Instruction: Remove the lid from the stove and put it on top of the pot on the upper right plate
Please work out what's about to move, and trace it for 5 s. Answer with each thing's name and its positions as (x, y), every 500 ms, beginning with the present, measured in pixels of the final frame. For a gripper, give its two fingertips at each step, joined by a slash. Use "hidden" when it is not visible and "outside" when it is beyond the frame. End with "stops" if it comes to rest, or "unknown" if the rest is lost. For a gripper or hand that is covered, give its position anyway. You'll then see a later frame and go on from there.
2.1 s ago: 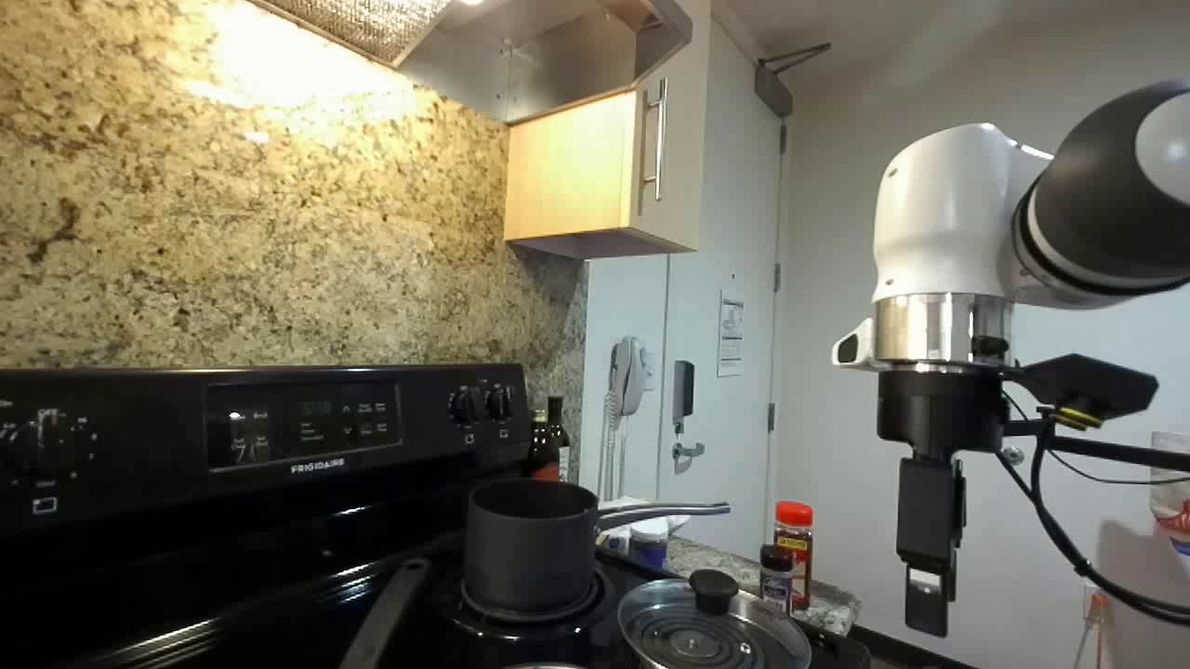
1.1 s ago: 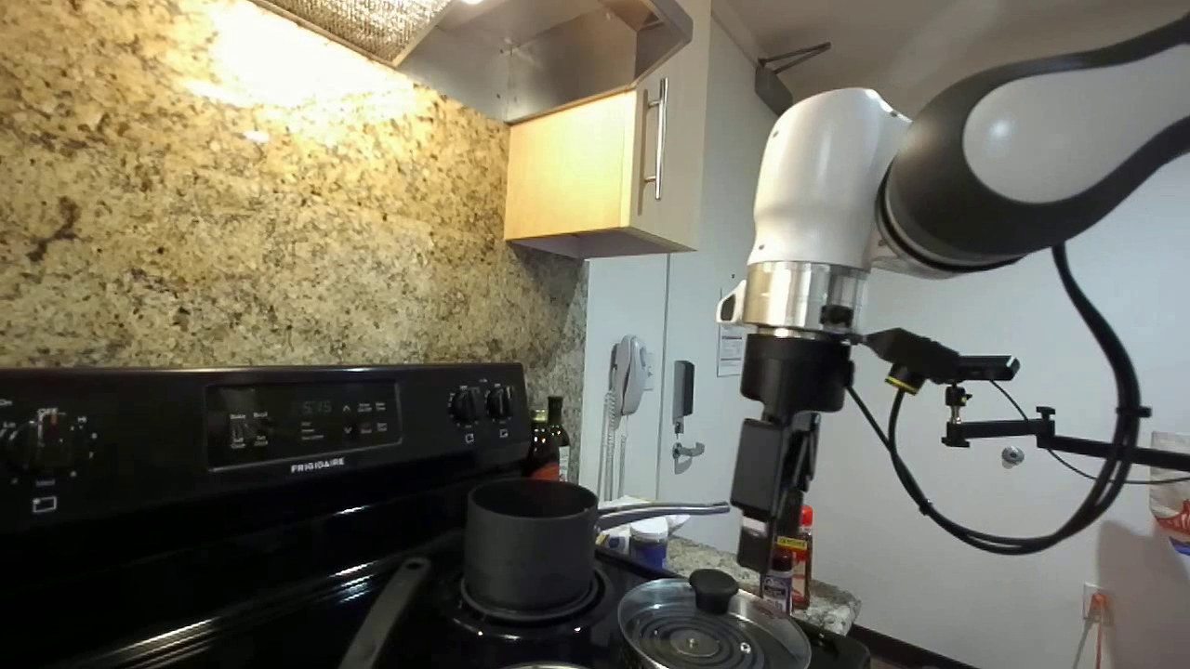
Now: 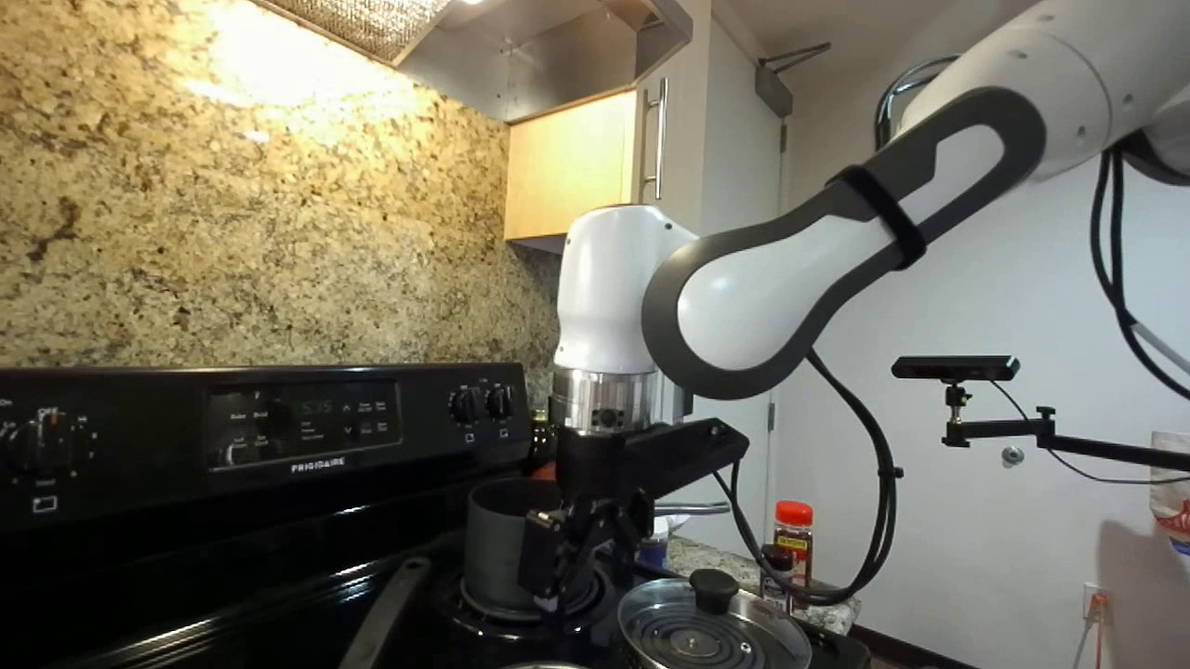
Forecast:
glass lid with metal handle: (547, 667) (547, 667) (547, 667) (549, 667) (560, 662) (582, 643) (604, 624) (606, 553) (584, 464) (560, 404) (560, 422)
gripper: (621, 586)/(557, 628) (598, 639)/outside (573, 659)/outside outside outside (541, 662)/outside (599, 589)/(586, 599) (609, 518)/(596, 525) (587, 429)/(574, 433) (564, 381)/(551, 383) (564, 398)/(551, 400)

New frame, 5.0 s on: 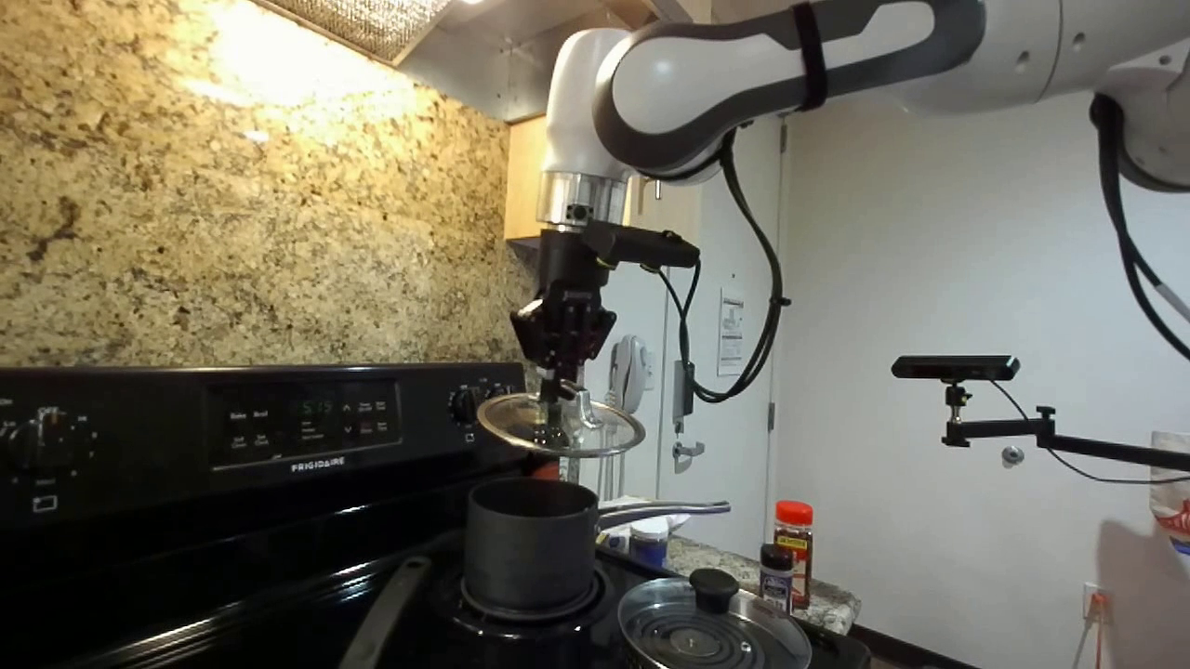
glass lid with metal handle: (560, 422) (553, 457) (537, 453) (520, 457) (509, 456) (521, 461) (540, 469) (547, 477) (548, 480) (546, 460) (543, 458)
gripper: (564, 398)/(551, 400) (559, 431)/(546, 434) (544, 430)/(531, 433) (527, 435)/(514, 437) (518, 433)/(505, 435) (527, 439)/(514, 441) (553, 448)/(540, 450) (553, 458)/(540, 459) (555, 459)/(542, 461) (556, 439)/(542, 440) (552, 439)/(539, 440)

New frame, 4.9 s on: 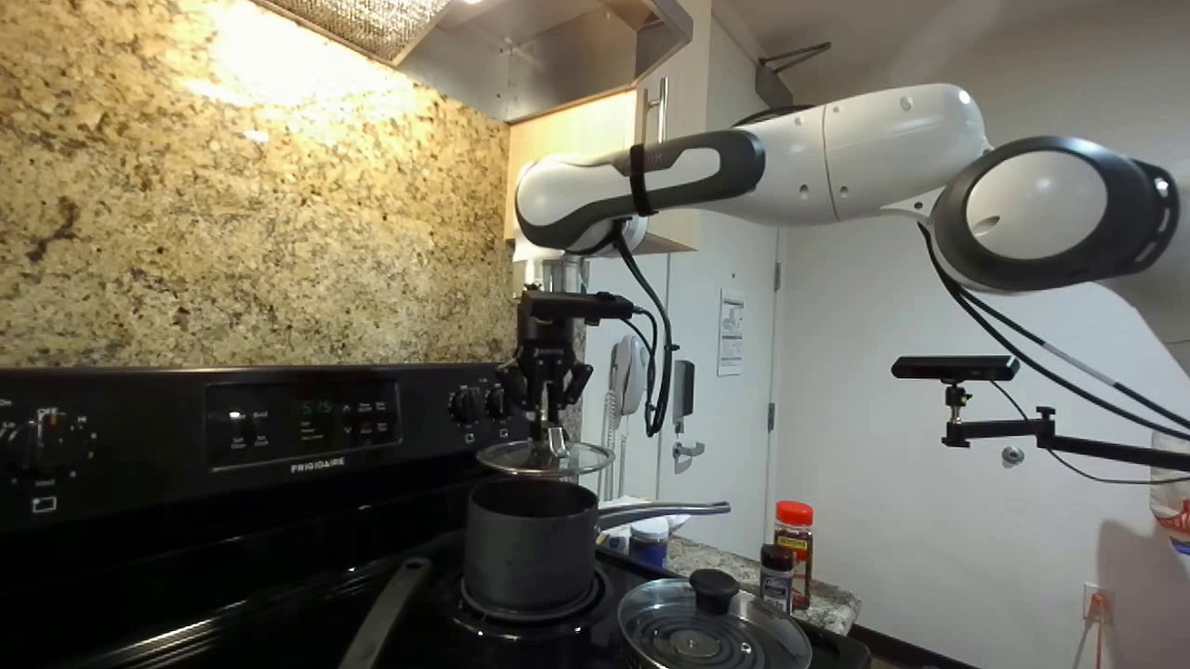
glass lid with metal handle: (543, 457) (545, 464) (537, 486) (533, 490) stops
gripper: (553, 437)/(539, 439) (552, 444)/(539, 445) (547, 464)/(534, 466) (541, 467)/(528, 469) (545, 477)/(533, 477) (540, 478)/(527, 479) (540, 478)/(527, 479) (540, 477)/(528, 479) (539, 478)/(526, 480) (547, 476)/(507, 482) (545, 454)/(488, 460)

